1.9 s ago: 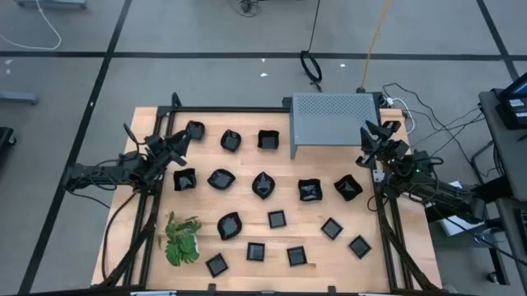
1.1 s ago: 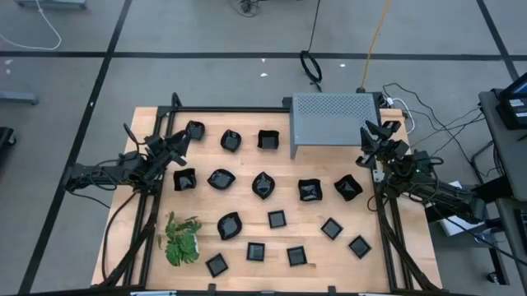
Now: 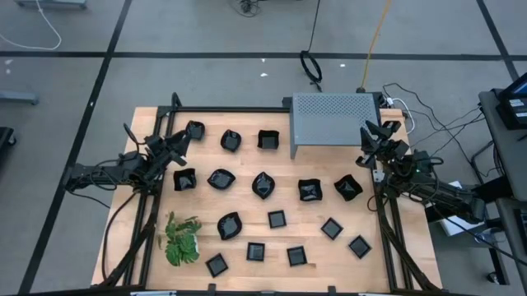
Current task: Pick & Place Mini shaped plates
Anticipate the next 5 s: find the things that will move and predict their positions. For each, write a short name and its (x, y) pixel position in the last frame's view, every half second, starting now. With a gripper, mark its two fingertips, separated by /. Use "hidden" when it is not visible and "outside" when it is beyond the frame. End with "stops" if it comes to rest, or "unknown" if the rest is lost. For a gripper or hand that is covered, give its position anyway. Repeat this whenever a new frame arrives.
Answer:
robot's right gripper: (355, 131)/(358, 126) (355, 131)/(358, 126) (355, 131)/(358, 126) (355, 131)/(358, 126) (357, 130)/(356, 127) (361, 126)/(361, 122) (337, 135)/(339, 131) (333, 162)/(334, 158) (335, 188)/(337, 184) (335, 192)/(339, 188) (337, 192)/(340, 189)

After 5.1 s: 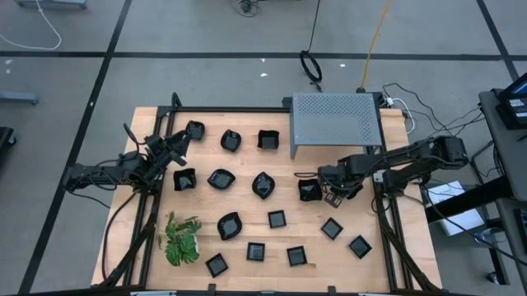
black wavy square mini plate: (348, 187) (341, 183) (329, 176) hidden hidden hidden hidden hidden (363, 111) stops
robot's right gripper: (338, 192)/(339, 190) (341, 203)/(341, 203) (323, 150)/(323, 150) (345, 105)/(345, 105) (345, 116)/(345, 116) (352, 118)/(353, 117) (345, 111)/(351, 105) (317, 141)/(319, 133) (312, 158)/(312, 150) (314, 179)/(312, 171) (316, 202)/(313, 196)

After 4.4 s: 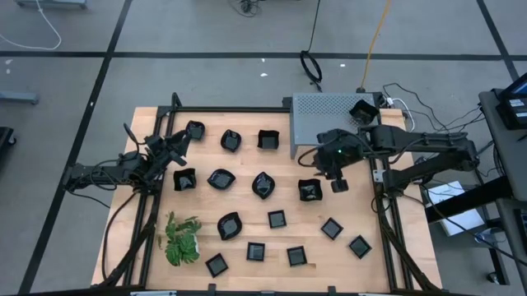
black wavy square mini plate: (310, 190) (310, 190) (309, 190) (309, 190) (307, 186) (304, 175) hidden hidden hidden hidden (363, 109)
robot's right gripper: (314, 176)/(311, 168) (315, 196)/(312, 188) (312, 206)/(309, 199) (313, 203)/(311, 197) (312, 200)/(312, 200) (310, 184)/(310, 184) (348, 115)/(348, 115) (358, 110)/(358, 110) (363, 112)/(363, 112) (359, 116)/(362, 113) (345, 146)/(347, 142)

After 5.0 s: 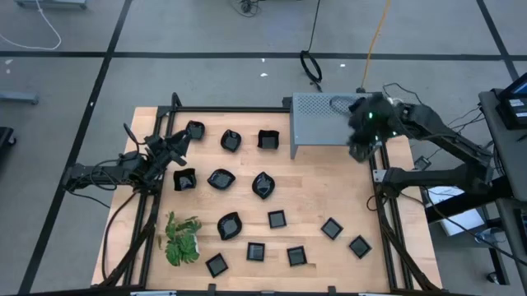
black square mini plate: (332, 229) (332, 229) (332, 229) (332, 229) (330, 230) (320, 224) (318, 177) (326, 121) (331, 116) stops
robot's right gripper: (345, 146)/(347, 142) (351, 205)/(349, 200) (335, 223)/(331, 218) (328, 226)/(324, 222) (327, 227)/(323, 224) (319, 226)/(319, 226) (307, 164)/(307, 164) (333, 116)/(333, 116) (336, 116)/(336, 116) (336, 110)/(339, 109) (321, 157)/(323, 154)

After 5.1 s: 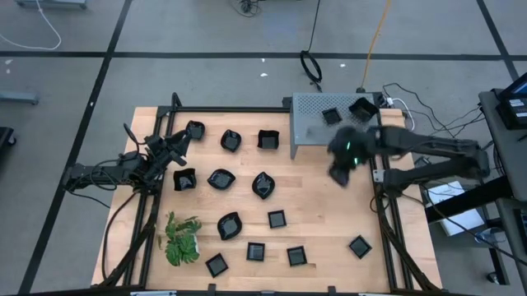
black square mini plate: (360, 247) (360, 247) (360, 247) (358, 244) (337, 232) (310, 200) (315, 137) (327, 112) (332, 112) stops
robot's right gripper: (328, 178)/(329, 174) (352, 236)/(349, 232) (356, 242)/(353, 238) (354, 242)/(354, 241) (342, 247)/(342, 247) (306, 195)/(306, 195) (305, 129)/(305, 129) (338, 104)/(338, 104) (336, 112)/(336, 112) (337, 109)/(337, 109) (336, 107)/(339, 105)

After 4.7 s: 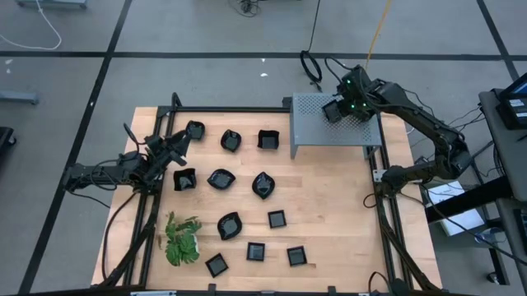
black square mini plate: (277, 219) (277, 219) (277, 219) (277, 219) (277, 219) (277, 219) (280, 212) (296, 176) (313, 140) (327, 111) (332, 110)
robot's right gripper: (337, 109)/(337, 109) (333, 103)/(338, 99) (304, 157)/(304, 151) (288, 188)/(288, 183) (283, 207)/(282, 202) (277, 215)/(275, 210) (272, 215)/(271, 211) (281, 206)/(281, 206) (288, 154)/(288, 154) (335, 102)/(335, 102) (337, 102)/(338, 102)

